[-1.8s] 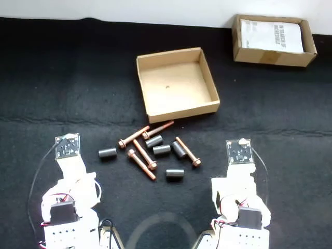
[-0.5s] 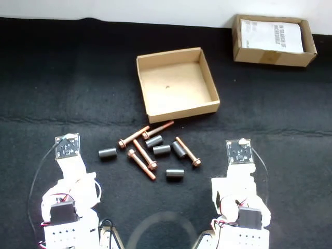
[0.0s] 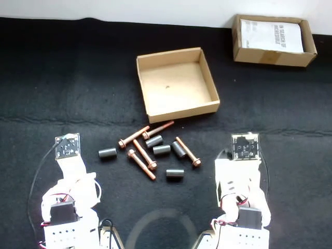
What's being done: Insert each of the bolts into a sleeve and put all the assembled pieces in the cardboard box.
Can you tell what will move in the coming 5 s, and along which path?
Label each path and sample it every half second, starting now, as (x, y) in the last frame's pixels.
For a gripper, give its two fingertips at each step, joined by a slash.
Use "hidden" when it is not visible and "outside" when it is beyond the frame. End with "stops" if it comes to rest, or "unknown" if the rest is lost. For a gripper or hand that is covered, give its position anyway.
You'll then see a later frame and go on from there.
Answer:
left gripper: (76, 167)/(81, 166) (76, 167)/(81, 166) (75, 165)/(81, 164) (74, 163)/(81, 161) (64, 148)/(110, 140) (73, 158)/(123, 150) (66, 125)/(116, 122) (66, 136)/(118, 129) (66, 148)/(120, 136) (65, 146)/(122, 127) (62, 125)/(125, 94)
right gripper: (224, 150)/(229, 150) (227, 131)/(232, 131) (232, 146)/(237, 146) (236, 162)/(243, 162) (228, 171)/(235, 172) (200, 165)/(206, 164) (193, 162)/(200, 161) (192, 162)/(199, 161) stops

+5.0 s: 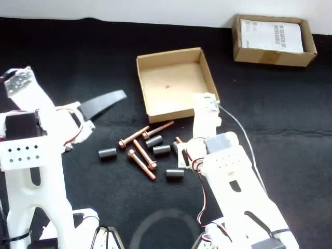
dark metal sleeve: (179, 149) (179, 149) (179, 149) (179, 149) hidden hidden hidden hidden (183, 144) stops
copper bolt: (189, 152) (189, 152) (189, 152) (189, 152) hidden hidden hidden hidden hidden (196, 147) (196, 147)
left gripper: (62, 125)/(125, 94) (64, 133)/(107, 113) (66, 141)/(90, 131) (68, 148)/(76, 146) (69, 148)/(76, 146) (70, 148)/(76, 147) (71, 148)/(76, 147) (71, 148)/(76, 147) (71, 148)/(76, 147) (71, 149)/(77, 148) (78, 155)/(84, 154)
right gripper: (190, 162)/(198, 161) (190, 162)/(197, 160) (190, 162)/(197, 159) (189, 164)/(196, 159) (183, 170)/(189, 161) (178, 177)/(183, 164) (174, 181)/(178, 166) (175, 172)/(179, 162) (179, 147)/(183, 139) (186, 111)/(193, 104) (230, 87)/(242, 85)

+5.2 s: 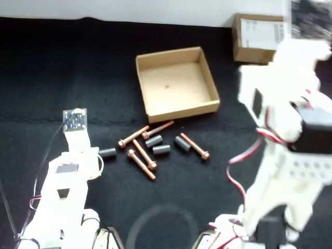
dark metal sleeve: hidden hidden hidden hidden hidden hidden hidden hidden hidden (213, 150) (201, 147)
copper bolt: (141, 164) (141, 164) (141, 164) (141, 164) (141, 164) (141, 164) (141, 162) (138, 159) (132, 156) (138, 134) (136, 124)
copper bolt: (145, 155) (145, 155) (145, 155) (145, 155) (147, 154) (151, 150) (151, 148) stops
left gripper: (83, 158)/(89, 158) (89, 137)/(95, 135) (105, 146)/(113, 147) (121, 155)/(131, 159) (127, 159)/(148, 162) (126, 158)/(156, 163) (130, 156)/(150, 161) (131, 153)/(142, 156) (127, 150)/(134, 151) (133, 127)/(141, 128) (132, 115)/(141, 116)
right gripper: (258, 83)/(271, 84) (253, 139)/(265, 141) (246, 142)/(258, 144) (239, 146)/(250, 147) (236, 147)/(247, 148) (236, 147)/(247, 148) (234, 149)/(245, 149) (233, 150)/(244, 150) (232, 150)/(243, 150) (214, 150)/(225, 148) (194, 146)/(206, 143)

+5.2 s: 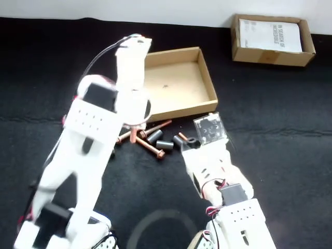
dark metal sleeve: (193, 145) (180, 137) (176, 129) (176, 129) (176, 129) hidden hidden hidden (185, 126) (191, 113) (191, 86)
copper bolt: (134, 123) (138, 114) (154, 113) (170, 114) (171, 117) (174, 118) (178, 122) (181, 125) (185, 129) (191, 117) (191, 90)
left gripper: (130, 113)/(139, 114) (133, 108)/(144, 111) (148, 104)/(159, 107) (164, 104)/(176, 107) (164, 107)/(177, 110) (168, 110)/(180, 113) (163, 112)/(173, 116) (152, 112)/(160, 115) (141, 111)/(147, 114) (114, 124)/(119, 126) (88, 133)/(93, 133)
right gripper: (186, 144)/(199, 141) (172, 135)/(185, 132) (168, 126)/(181, 121) (169, 126)/(181, 121) (169, 126)/(181, 121) (169, 126)/(181, 121) (171, 125)/(184, 121) (174, 123)/(187, 120) (177, 121)/(191, 119) (184, 110)/(198, 108) (184, 84)/(198, 82)

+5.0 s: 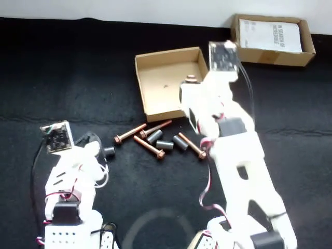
dark metal sleeve: (191, 86) hidden hidden hidden hidden hidden (200, 86) stops
copper bolt: (191, 90) (188, 80) (190, 85) (194, 90) hidden hidden (200, 90) stops
dark metal sleeve: (165, 145) (165, 145) (165, 145) (165, 145) (165, 145) (165, 145) (165, 145) (165, 145) (163, 146) (155, 151) (155, 151)
copper bolt: (150, 147) (150, 147) (150, 147) (150, 147) (150, 147) (150, 147) (150, 147) (150, 147) (150, 147) (136, 158) (137, 158)
left gripper: (88, 133)/(93, 133) (75, 130)/(80, 130) (78, 138)/(84, 139) stops
right gripper: (184, 84)/(198, 82) (183, 74)/(194, 72) (185, 79)/(197, 78) (187, 89)/(200, 86) (180, 108)/(192, 101) (174, 127)/(185, 115) (175, 145)/(186, 132) (173, 148)/(186, 136) (167, 146)/(179, 133) (165, 153)/(182, 136) (164, 153)/(182, 137)

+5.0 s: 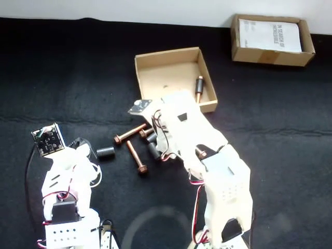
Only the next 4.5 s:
dark metal sleeve: hidden hidden hidden hidden hidden (202, 71) (224, 85) (262, 108) (273, 138) (313, 156)
left gripper: (78, 138)/(84, 139) (78, 138)/(84, 139) (78, 138)/(84, 139) (78, 138)/(84, 139) (78, 138)/(84, 139) (78, 138)/(84, 139) (83, 142)/(88, 142) (91, 148)/(96, 148) (91, 148)/(96, 148) (105, 148)/(111, 149)
right gripper: (164, 153)/(182, 137) (174, 151)/(186, 139) (179, 149)/(187, 141) (183, 134)/(192, 127) (189, 110)/(199, 103) (195, 85)/(206, 79) (218, 89)/(231, 86) (252, 112)/(268, 114) (264, 132)/(280, 140) (309, 148)/(317, 160)

